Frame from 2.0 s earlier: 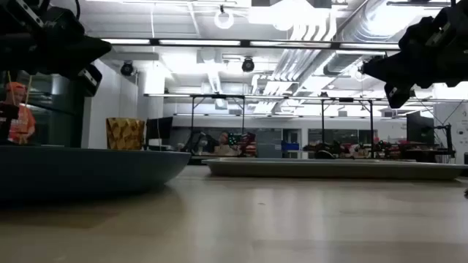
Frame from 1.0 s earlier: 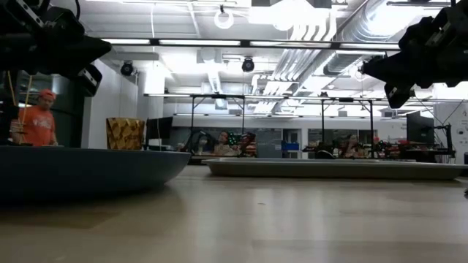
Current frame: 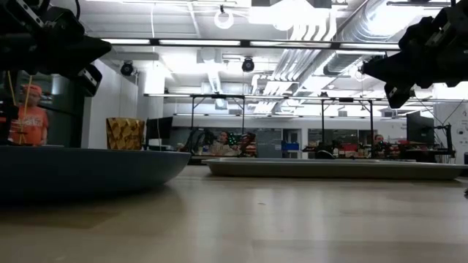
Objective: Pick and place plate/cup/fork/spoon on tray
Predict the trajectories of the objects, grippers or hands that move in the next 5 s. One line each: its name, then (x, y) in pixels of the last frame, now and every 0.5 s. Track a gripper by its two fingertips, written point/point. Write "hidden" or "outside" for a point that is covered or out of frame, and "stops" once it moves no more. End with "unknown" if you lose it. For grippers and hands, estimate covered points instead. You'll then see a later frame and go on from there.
robot's right gripper: (364, 72)/(364, 72) (365, 72)/(364, 72) (365, 72)/(365, 72) (365, 72)/(364, 72) (364, 72)/(364, 72) (365, 72)/(364, 72) (364, 72)/(364, 72) (365, 72)/(364, 72) outside (446, 30)/(446, 50) outside

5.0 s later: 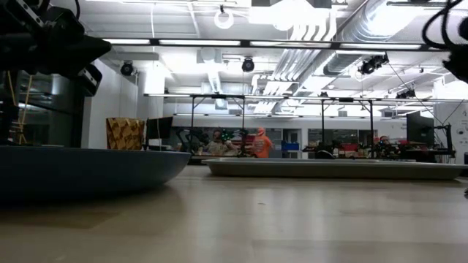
fork with wooden handle: hidden hidden hidden hidden (379, 56) (385, 99) (389, 145) (387, 162) (387, 164) hidden hidden
robot's right gripper: outside outside outside outside (446, 45)/(446, 45) (363, 103)/(363, 103) (382, 148)/(382, 148) (378, 164)/(379, 164) (376, 164)/(377, 164) (373, 165)/(381, 164) (323, 117)/(331, 121)

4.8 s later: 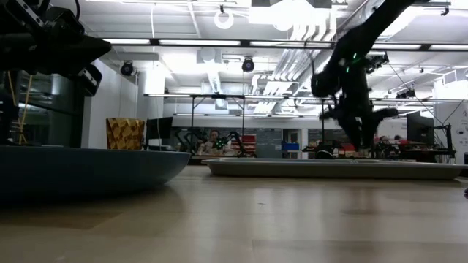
blue plate: (48, 174) (48, 174) (48, 174) (47, 174) (44, 173) (52, 143) (187, 50) (297, 117) (319, 144) (317, 151) (310, 157)
robot's right gripper: (356, 148)/(365, 147) (275, 78)/(282, 90) (220, 123)/(234, 137) (185, 152)/(200, 166) (176, 157)/(192, 171) (179, 162)/(181, 164) (260, 71)/(260, 71) (363, 125)/(363, 125) (382, 147)/(382, 147) (375, 155)/(375, 155) (366, 162)/(366, 162)

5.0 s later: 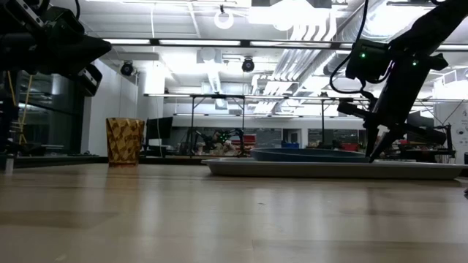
robot's left gripper: (110, 48)/(110, 48) (110, 48)/(110, 48) (110, 48)/(110, 48) (110, 48)/(110, 48) (110, 48)/(110, 48) (110, 48)/(110, 48) (110, 48)/(110, 48) (110, 48)/(110, 48) (111, 38)/(111, 38) (116, 10)/(116, 10) (161, 12)/outside
robot's right gripper: (366, 162)/(366, 162) (356, 153)/(370, 159) (352, 78)/(369, 93) outside outside outside outside outside outside outside outside

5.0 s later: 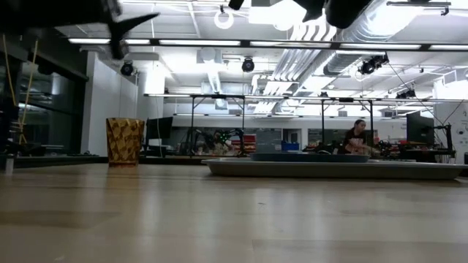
spoon with wooden handle: hidden hidden hidden hidden hidden (233, 5) (247, 9) (272, 15) (295, 42) (318, 81) (340, 121)
robot's left gripper: (161, 12)/outside outside outside outside outside (229, 14)/(229, 14) (244, 19)/(244, 19) (243, 23)/(244, 18) (212, 19)/(215, 2) stops
robot's right gripper: outside outside outside outside outside outside/(231, 18) outside/(230, 15) (237, 6)/(237, 6) (355, 71)/(355, 71) (364, 128)/(364, 128) (352, 130)/(352, 130)

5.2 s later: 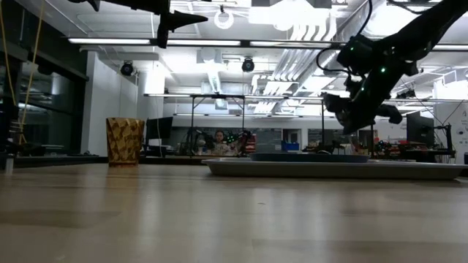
spoon with wooden handle: (350, 137) (355, 140) (351, 139) (347, 138) (348, 134) (367, 117) (373, 137) hidden hidden hidden hidden
robot's left gripper: (209, 18)/(212, 2) (208, 19)/(212, 3) (208, 20)/(212, 4) (208, 17)/(212, 1) (208, 17)/(212, 1) (207, 14)/outside (208, 8)/outside stops
robot's right gripper: (344, 133)/(344, 133) (345, 134)/(345, 134) (340, 127)/(340, 127) (336, 132)/(336, 132) (338, 131)/(338, 131) (346, 104)/(346, 104) (366, 141)/(366, 141) (372, 160)/(372, 160) (370, 163)/(371, 164) (359, 151)/(370, 157) (370, 142)/(376, 144)

